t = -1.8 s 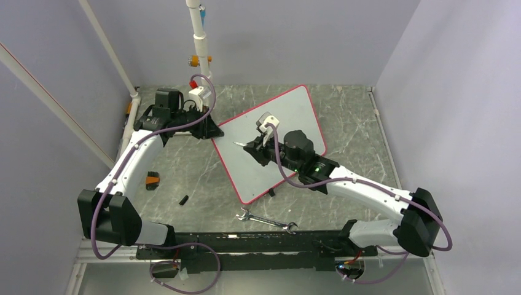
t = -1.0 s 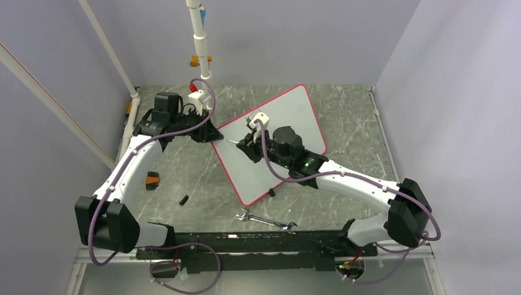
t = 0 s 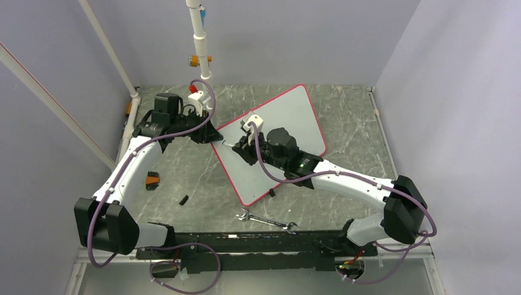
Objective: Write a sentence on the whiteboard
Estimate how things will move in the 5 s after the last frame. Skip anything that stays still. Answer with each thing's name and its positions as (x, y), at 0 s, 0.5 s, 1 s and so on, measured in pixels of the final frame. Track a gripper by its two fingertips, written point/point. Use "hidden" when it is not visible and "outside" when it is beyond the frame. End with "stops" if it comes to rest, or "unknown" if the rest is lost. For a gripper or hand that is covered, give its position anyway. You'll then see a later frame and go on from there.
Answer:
white marker pen: (233, 147) (235, 150) (240, 151) (240, 157) (241, 156) (242, 152) (246, 149) (249, 146) (246, 148) (243, 148) (243, 144)
robot's right gripper: (233, 147)/(234, 145) (235, 150)/(237, 149) (240, 150)/(242, 148) (241, 156)/(242, 154) (233, 159)/(235, 157) (236, 148)/(238, 146) (246, 150)/(247, 148) (248, 147)/(250, 145) (246, 147)/(247, 146) (243, 147)/(244, 145) (244, 144)/(245, 142)

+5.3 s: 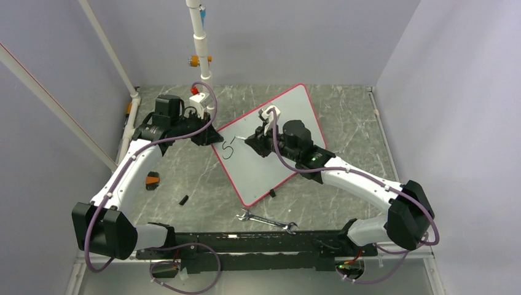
robot's right gripper: (246, 140)/(248, 138) (245, 136)/(247, 134) (241, 135)/(242, 134) (242, 138)/(243, 136) (247, 146)/(249, 144) (251, 150)/(252, 148) (250, 144)/(252, 143) (250, 139)/(252, 138) (248, 134)/(250, 133) (248, 135)/(249, 133) (253, 143)/(255, 142)

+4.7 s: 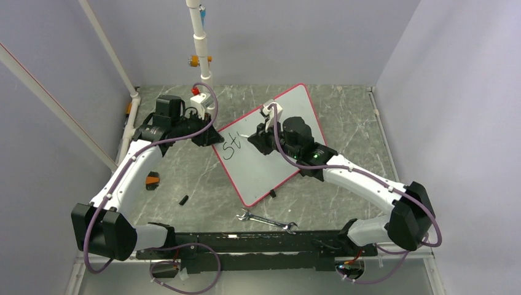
white marker pen: (248, 138) (253, 143) (253, 143) (250, 139) (249, 135) (248, 132) (257, 127) (263, 135) (264, 135) (260, 134) (256, 133)
robot's right gripper: (249, 138)/(251, 136) (255, 145)/(256, 143) (253, 144)/(255, 143) (250, 139)/(252, 137) (248, 135)/(250, 133) (249, 132)/(251, 130) (257, 126)/(259, 125) (264, 135)/(266, 134) (264, 136)/(266, 134) (262, 137)/(264, 136) (257, 134)/(258, 133)

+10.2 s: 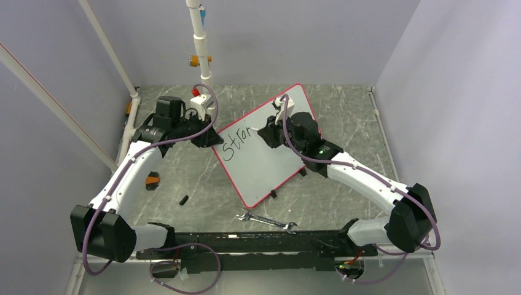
white marker pen: (258, 130) (262, 135) (268, 137) (272, 128) (274, 125) (272, 126) (271, 126) stops
robot's right gripper: (259, 131)/(261, 130) (262, 135)/(264, 134) (268, 137)/(270, 136) (273, 128)/(275, 127) (274, 124)/(276, 124) (273, 126)/(275, 125) (272, 125)/(274, 124) (270, 127)/(271, 126) (267, 125)/(269, 124) (266, 128)/(268, 127) (268, 129)/(270, 128)

